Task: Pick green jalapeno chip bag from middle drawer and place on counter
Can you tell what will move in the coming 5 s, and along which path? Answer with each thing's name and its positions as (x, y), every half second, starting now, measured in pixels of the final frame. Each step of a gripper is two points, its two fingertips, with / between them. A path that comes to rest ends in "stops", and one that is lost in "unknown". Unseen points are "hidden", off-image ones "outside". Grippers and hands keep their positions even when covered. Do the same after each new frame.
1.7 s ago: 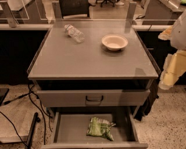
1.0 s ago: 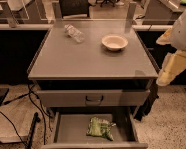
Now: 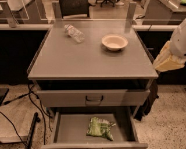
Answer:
robot gripper: (155, 68)/(154, 64) (144, 80)/(144, 76) (134, 92)/(134, 88) (135, 93)/(134, 90) (133, 101)/(133, 98) (130, 109)/(130, 106) (126, 113)/(126, 110) (123, 118)/(122, 115) (117, 123)/(116, 121) (112, 127)/(112, 125) (112, 127)/(112, 125)

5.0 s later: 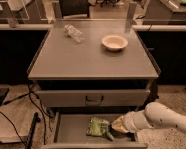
green jalapeno chip bag: (100, 128) (100, 128) (100, 128) (100, 128) (100, 128) (100, 128) (100, 128) (99, 129) (100, 129) (104, 128) (107, 127)
robot gripper: (112, 127)/(112, 125) (110, 127)/(110, 124) (108, 129)/(109, 122) (106, 131)/(108, 118) (105, 132)/(107, 117) (104, 133)/(106, 117) (103, 136)/(105, 119) (102, 133)/(103, 123) (103, 130)/(103, 125) (106, 129)/(107, 125) (110, 128)/(111, 124)

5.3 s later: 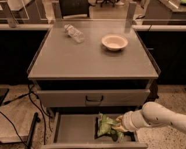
green jalapeno chip bag: (110, 126) (110, 126) (111, 125) (111, 122) (111, 119) (111, 114) (109, 104) (108, 99) (103, 87) (98, 74) (92, 62)
robot gripper: (112, 128)/(113, 123) (112, 127)/(113, 123) (113, 126)/(114, 122) (114, 124)/(115, 119) (114, 120)/(115, 116) (113, 115)/(115, 110) (113, 104)/(115, 98) (112, 100)/(113, 94) (107, 88)/(109, 82) (101, 75)/(103, 69) (95, 62)/(97, 58)

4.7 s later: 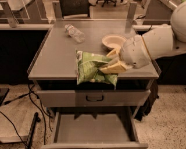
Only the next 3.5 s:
green jalapeno chip bag: (96, 68) (90, 58) (85, 54) (83, 53) (83, 54) (83, 54) (82, 55) (81, 55)
robot gripper: (99, 69)/(101, 64) (93, 59)/(94, 55) (87, 54)/(89, 50) (85, 53)/(87, 49) (85, 54)/(87, 50) (85, 55)/(87, 51) (85, 58)/(87, 48) (86, 65)/(90, 41)

